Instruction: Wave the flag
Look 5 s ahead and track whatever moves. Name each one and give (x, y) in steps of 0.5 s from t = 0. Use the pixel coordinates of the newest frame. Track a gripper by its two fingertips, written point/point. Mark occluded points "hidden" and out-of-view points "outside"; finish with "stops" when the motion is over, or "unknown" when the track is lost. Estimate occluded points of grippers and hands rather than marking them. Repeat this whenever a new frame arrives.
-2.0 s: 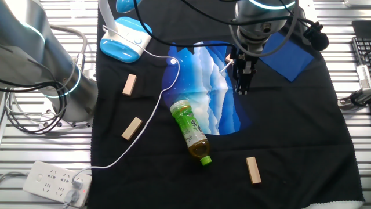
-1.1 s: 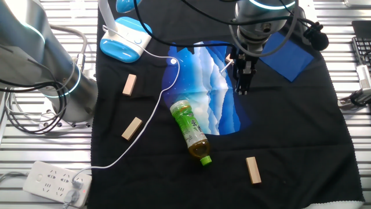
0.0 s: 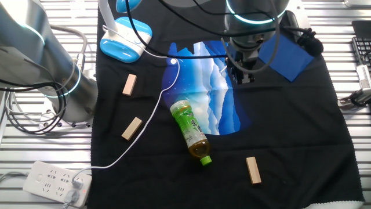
black robot gripper: (238, 82)/(243, 83) (237, 80)/(242, 81) (237, 78)/(242, 78) (237, 75)/(243, 75) (237, 71)/(243, 72) (237, 70)/(243, 71) (237, 70)/(245, 71) (237, 69)/(245, 71) (237, 69)/(245, 71) (235, 67)/(244, 70) (234, 65)/(242, 68)

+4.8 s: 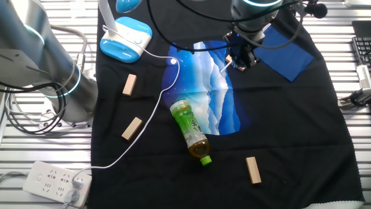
black robot gripper: (235, 66)/(243, 69) (232, 63)/(240, 65) (228, 59)/(237, 61) (227, 58)/(235, 60) (226, 58)/(234, 60) (225, 59)/(233, 61) (224, 60)/(232, 63) (224, 62)/(231, 65) (224, 64)/(231, 67) stops

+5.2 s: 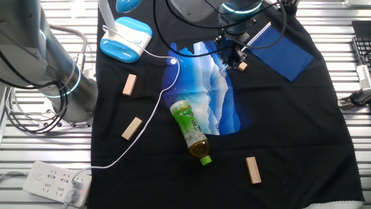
black robot gripper: (225, 66)/(231, 70) (225, 67)/(231, 70) (225, 67)/(231, 70) (226, 66)/(229, 69) (226, 65)/(229, 68) (226, 63)/(229, 67) (224, 61)/(227, 64) (223, 58)/(226, 61) (224, 56)/(227, 59) stops

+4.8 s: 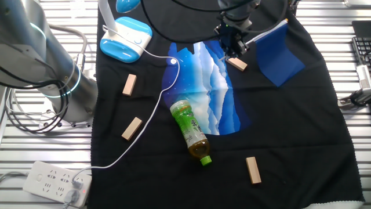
blue flag on white stick: (272, 53) (270, 51) (268, 48) (267, 42) (266, 36) (266, 28) (266, 24) (267, 23) (267, 22) (267, 24) (272, 30)
black robot gripper: (226, 55)/(229, 58) (225, 52)/(228, 55) (225, 48)/(227, 52) (225, 42)/(228, 46) (224, 35)/(227, 38) (224, 28)/(227, 32) (224, 25)/(227, 29) (224, 23)/(227, 27) (224, 22)/(227, 26) (226, 28)/(229, 31) (228, 30)/(231, 34)

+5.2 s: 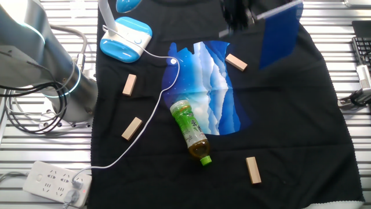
blue flag on white stick: (275, 33) (273, 14) (268, 4) (268, 5) (268, 5) (268, 6) (269, 7) (269, 9) (268, 13) (270, 18) (270, 22)
black robot gripper: (229, 30)/(232, 34) (228, 5)/(231, 8) (229, 0)/(231, 3) (229, 0)/(232, 3) (228, 0)/(231, 3) (228, 0)/(231, 3) (229, 2)/(232, 5) (229, 4)/(232, 8) (228, 7)/(231, 11) (227, 13)/(230, 16) (226, 19)/(229, 22)

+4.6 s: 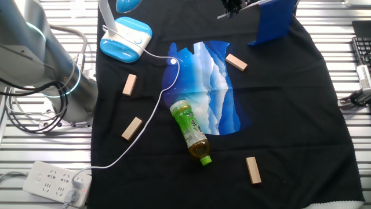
blue flag on white stick: (270, 19) (270, 23) (269, 27) (271, 31) (271, 35) (271, 39) (271, 41) (272, 42) (273, 43) stops
black robot gripper: (227, 14)/(230, 17) (226, 20)/(229, 23) (226, 26)/(228, 30) (229, 35)/(232, 38) (231, 41)/(234, 45) (231, 47)/(234, 51) (231, 52)/(234, 55) (231, 55)/(234, 59) (231, 57)/(235, 61) stops

